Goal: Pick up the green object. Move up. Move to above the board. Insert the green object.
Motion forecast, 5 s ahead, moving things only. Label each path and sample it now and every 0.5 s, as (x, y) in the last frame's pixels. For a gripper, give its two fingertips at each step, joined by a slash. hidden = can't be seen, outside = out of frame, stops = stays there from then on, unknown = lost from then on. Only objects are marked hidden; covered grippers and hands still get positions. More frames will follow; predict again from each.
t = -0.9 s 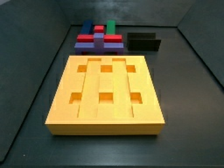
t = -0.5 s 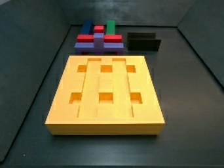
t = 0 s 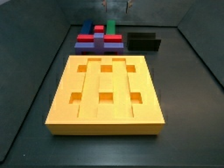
green rectangular bar: (111, 31) (111, 31) (112, 31) (113, 31) (114, 31) (115, 29) (115, 23) (115, 18) hidden hidden hidden
robot gripper: (106, 12)/(127, 13) (104, 25)/(123, 26) (106, 28)/(120, 30) (108, 31)/(119, 31) (109, 30)/(120, 31) (111, 28)/(121, 29) (111, 22)/(121, 22) (111, 16)/(121, 17) outside outside outside

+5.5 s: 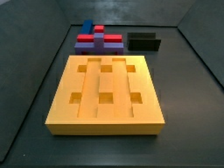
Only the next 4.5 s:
green rectangular bar: hidden (119, 4) (93, 39) (90, 60) (88, 76) (88, 84) (88, 83) (87, 83) (84, 83) (88, 86)
robot gripper: outside outside (82, 34)/(106, 35) (79, 56)/(101, 57) (78, 72)/(99, 73) (79, 78)/(98, 80) (79, 77)/(98, 79) (78, 77)/(97, 79) (75, 77)/(95, 79) (80, 79)/(98, 81)

